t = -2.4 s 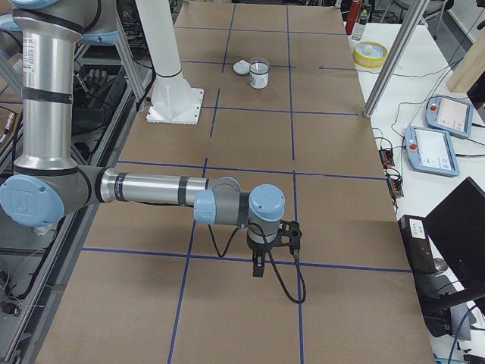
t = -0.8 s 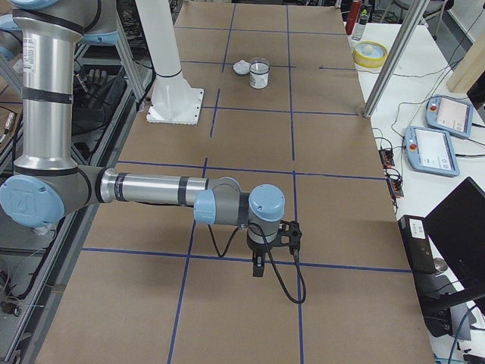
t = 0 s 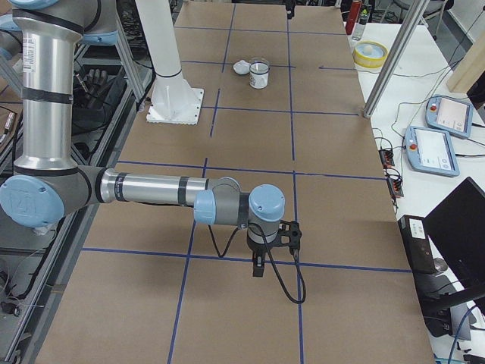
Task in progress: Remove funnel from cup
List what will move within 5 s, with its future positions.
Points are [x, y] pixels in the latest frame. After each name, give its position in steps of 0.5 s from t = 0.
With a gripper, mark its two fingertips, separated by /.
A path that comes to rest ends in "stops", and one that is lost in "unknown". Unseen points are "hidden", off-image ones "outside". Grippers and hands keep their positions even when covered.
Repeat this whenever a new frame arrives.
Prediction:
clear funnel: [259, 66] [259, 66] [259, 66] [259, 66] [259, 66] [259, 66] [262, 62] [267, 52] [283, 48] [305, 54] [319, 66]
robot's left gripper: [288, 26]/[286, 29] [277, 49]/[279, 54] [264, 62]/[266, 70] [260, 68]/[261, 75] [260, 70]/[260, 77] [259, 73]/[260, 77] [260, 73]/[260, 73] [262, 57]/[263, 57] [284, 46]/[284, 47] [313, 53]/[314, 52] [323, 62]/[323, 61]

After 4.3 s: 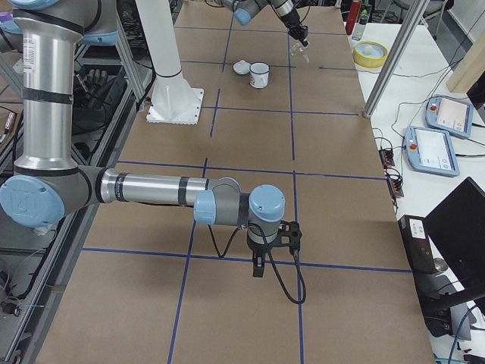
clear funnel: [299, 49] [313, 61] [319, 68] [319, 69] [319, 70] [320, 71] [321, 71] [323, 73] [324, 74] [327, 79] [330, 81]
robot's left gripper: [305, 49]/[305, 49] [322, 58]/[322, 58] [323, 64]/[324, 64] [320, 63]/[327, 61] [306, 48]/[312, 49] [274, 32]/[276, 35] [247, 47]/[247, 53] [242, 59]/[242, 67] stops

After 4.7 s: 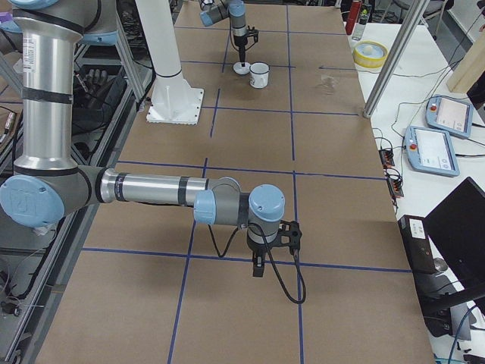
clear funnel: [328, 82] [333, 81] [337, 79] [340, 78] [339, 80] [338, 81] stops
white lid with knob: [242, 67] [242, 67] [242, 67] [242, 64] [245, 53] [251, 56] [258, 61] [263, 65] stops
robot's left gripper: [242, 61]/[242, 69] [242, 62]/[241, 69] [242, 63]/[241, 69] [242, 63]/[241, 67] [245, 47]/[245, 50] [252, 41]/[252, 45] [260, 57]/[261, 60] [263, 61]/[263, 64] [263, 60]/[263, 64] [259, 62]/[260, 65] [258, 63]/[258, 66]

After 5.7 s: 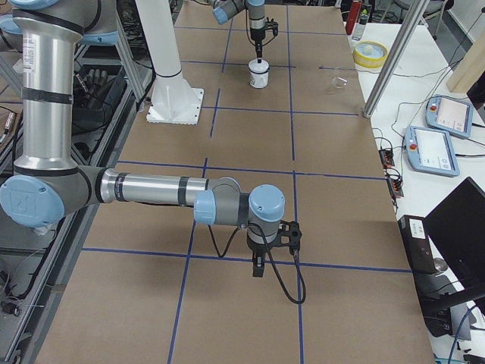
robot's left gripper: [258, 62]/[258, 65] [258, 62]/[258, 65] [258, 62]/[258, 66] [258, 63]/[258, 66] [258, 60]/[258, 67] [267, 46]/[267, 54] [283, 11]/[280, 19] outside outside outside outside

